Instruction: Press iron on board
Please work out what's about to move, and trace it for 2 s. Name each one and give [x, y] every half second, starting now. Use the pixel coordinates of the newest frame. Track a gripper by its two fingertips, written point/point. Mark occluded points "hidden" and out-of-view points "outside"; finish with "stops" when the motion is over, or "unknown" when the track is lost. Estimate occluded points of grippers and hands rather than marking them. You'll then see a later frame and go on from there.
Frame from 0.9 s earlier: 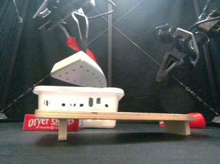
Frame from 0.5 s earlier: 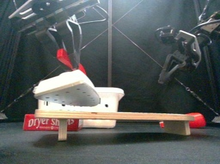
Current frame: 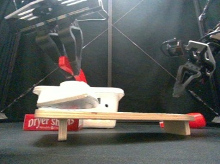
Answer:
white toy iron with red handle: [67, 91] [59, 96] [83, 96] [107, 97] [121, 97]
wooden ironing board: [113, 119] [112, 116] [114, 117] [117, 118] [118, 119]
left gripper: [67, 79]/[76, 77] [63, 84]/[72, 81] [84, 85]/[93, 83] [105, 86]/[115, 84] [118, 87]/[127, 84]
right gripper: [174, 96]/[177, 97] [184, 110]/[188, 111] [185, 111]/[189, 113] [186, 113]/[190, 114] [187, 114]/[191, 115]

